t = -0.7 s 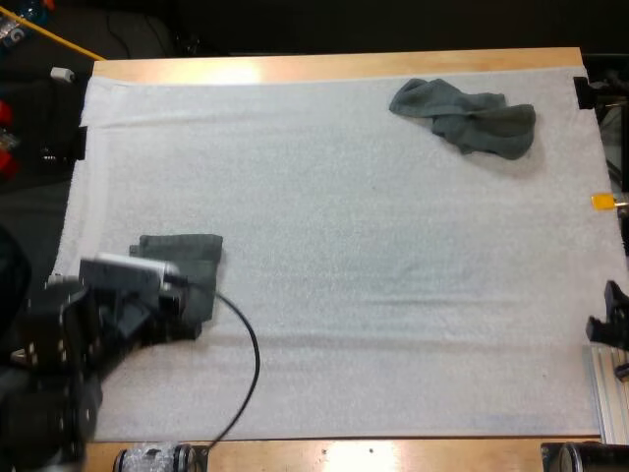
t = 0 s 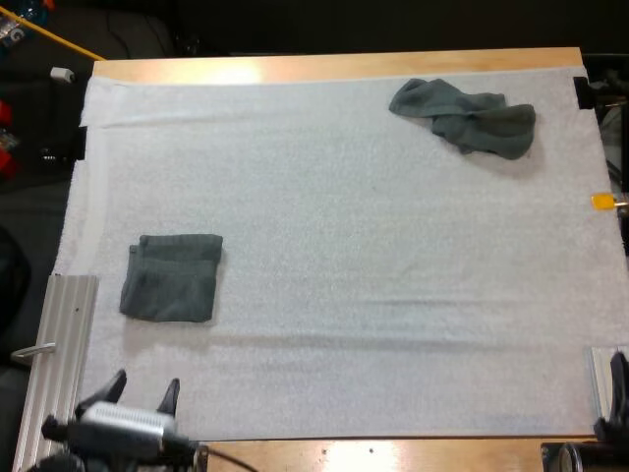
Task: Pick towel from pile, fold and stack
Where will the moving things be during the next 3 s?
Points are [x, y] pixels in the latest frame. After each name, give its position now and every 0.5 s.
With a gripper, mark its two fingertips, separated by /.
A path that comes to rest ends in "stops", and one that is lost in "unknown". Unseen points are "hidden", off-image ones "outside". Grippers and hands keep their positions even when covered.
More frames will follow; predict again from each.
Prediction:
robot's left gripper: [128, 374]/[175, 379] [131, 403]/[179, 409] [121, 368]/[171, 375] [135, 336]/[182, 342] [144, 333]/[189, 340] [144, 333]/[189, 340] [155, 334]/[199, 344]
robot's right gripper: [622, 360]/outside [610, 395]/outside outside [606, 327]/outside [582, 327]/outside stops

